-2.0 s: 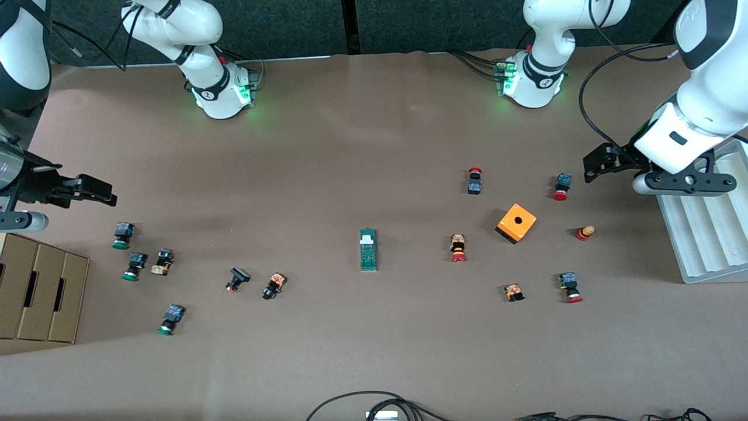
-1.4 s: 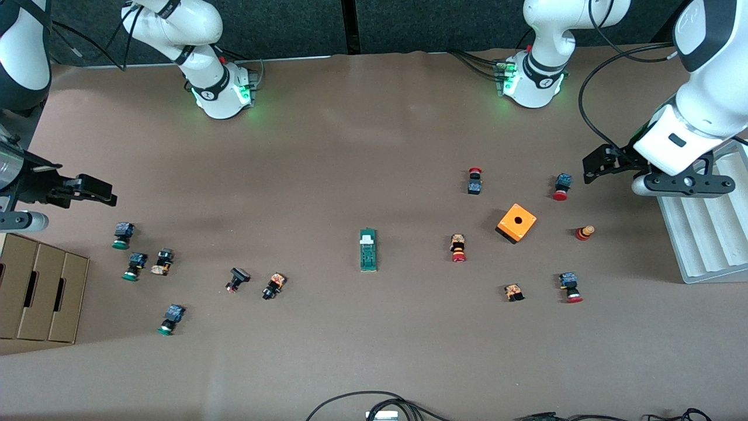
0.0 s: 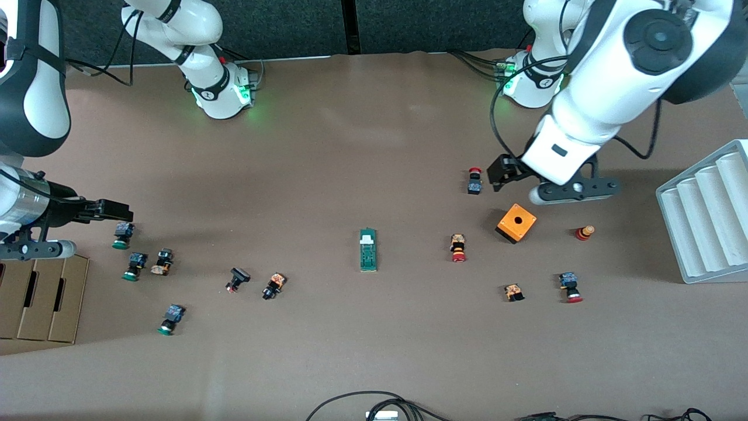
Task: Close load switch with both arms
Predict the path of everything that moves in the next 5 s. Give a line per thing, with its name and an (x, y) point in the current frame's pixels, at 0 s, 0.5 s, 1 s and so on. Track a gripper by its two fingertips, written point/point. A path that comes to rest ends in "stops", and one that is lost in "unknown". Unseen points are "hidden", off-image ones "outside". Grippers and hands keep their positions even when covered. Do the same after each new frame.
robot's left gripper: (496, 188)/(540, 184) (442, 194)/(485, 191) (379, 201)/(417, 194) (356, 216)/(391, 210) (344, 222)/(376, 216) (347, 229)/(377, 225) (351, 235)/(380, 232) (353, 234)/(381, 232) (355, 235)/(381, 233) stops
robot's right gripper: (91, 219)/(130, 218) (92, 221)/(131, 219) (93, 222)/(132, 221) (93, 223)/(132, 221) (93, 223)/(132, 221) (95, 226)/(134, 225) (92, 232)/(131, 227) (107, 239)/(147, 226) (148, 252)/(185, 234) (160, 263)/(195, 240) (207, 265)/(238, 238)

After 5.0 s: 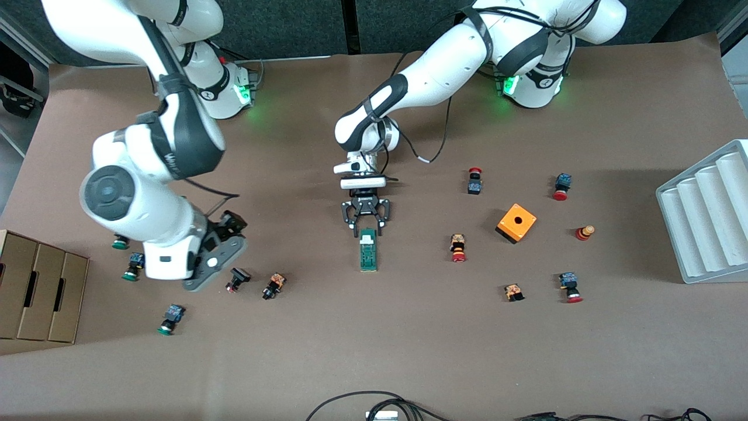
robot's right gripper: (209, 265)/(240, 238) (215, 265)/(245, 238) (223, 272)/(252, 244) (275, 277)/(297, 247) (305, 270)/(322, 239) (329, 265)/(338, 234) (342, 261)/(347, 230) (353, 262)/(356, 232) (358, 261)/(361, 232) stops

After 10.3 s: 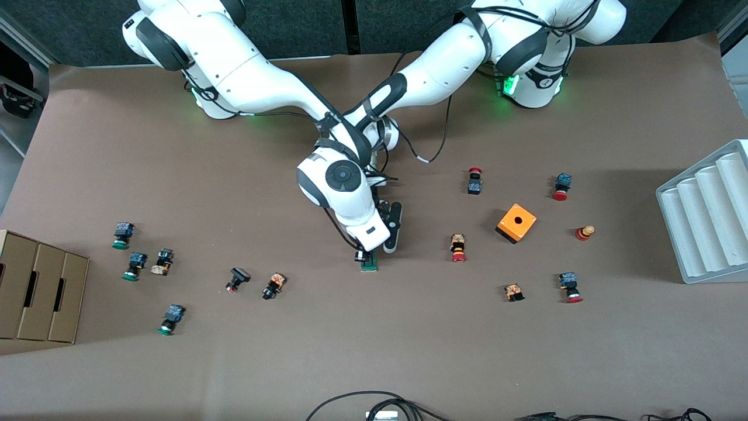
robot's right gripper: (369, 257)/(372, 245) (370, 256)/(372, 248) (370, 257)/(372, 249) (373, 261)/(374, 253) (372, 262)/(374, 253) (371, 262)/(373, 253) (370, 262)/(372, 253) (369, 263)/(371, 254) (367, 265)/(369, 257) stops

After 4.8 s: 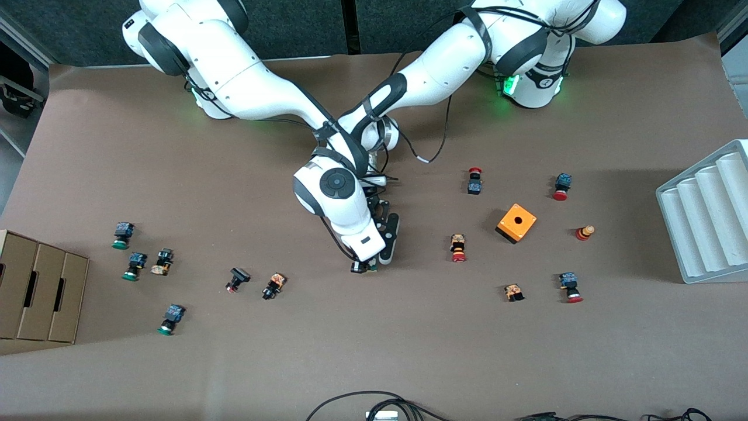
robot's left gripper: (360, 239)/(375, 238) (360, 239)/(375, 238) (360, 239)/(375, 238) (360, 239)/(375, 238) (360, 239)/(375, 238) (359, 239)/(375, 238) (352, 235)/(381, 233) (352, 228)/(380, 223) (354, 214)/(379, 212) (363, 207)/(385, 211) (382, 205)/(408, 218)
robot's right gripper: (367, 268)/(369, 260) (368, 270)/(370, 261) (368, 271)/(370, 263) (368, 272)/(370, 264) (368, 274)/(370, 266) (370, 283)/(377, 260) (360, 275)/(377, 245) (326, 244)/(359, 221) (267, 252)/(307, 235) (215, 254)/(256, 243) (144, 255)/(184, 252)

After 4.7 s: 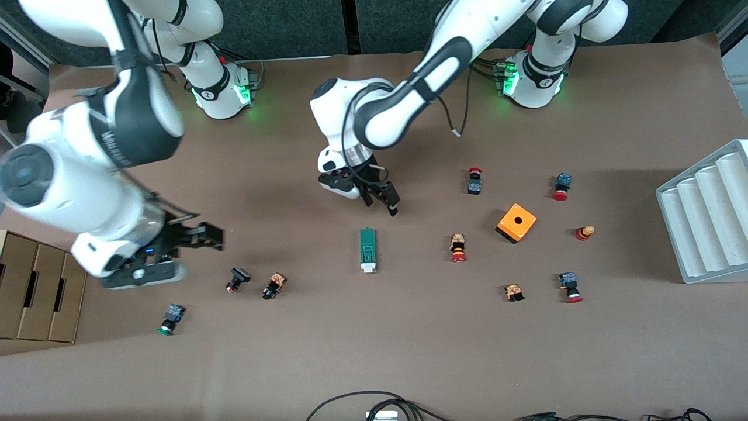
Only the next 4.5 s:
robot's left gripper: (370, 206)/(393, 215) (401, 207)/(431, 221) (461, 210)/(503, 222) (553, 208)/(605, 214) (583, 206)/(635, 209) (627, 199)/(675, 195) (635, 187)/(682, 182) (629, 188)/(675, 184) (621, 192)/(666, 189) (622, 197)/(667, 193)
robot's right gripper: (182, 253)/(223, 246) (114, 259)/(154, 255) (66, 258)/(105, 256) (63, 253)/(103, 251) (59, 228)/(103, 225) (64, 216)/(107, 214) stops

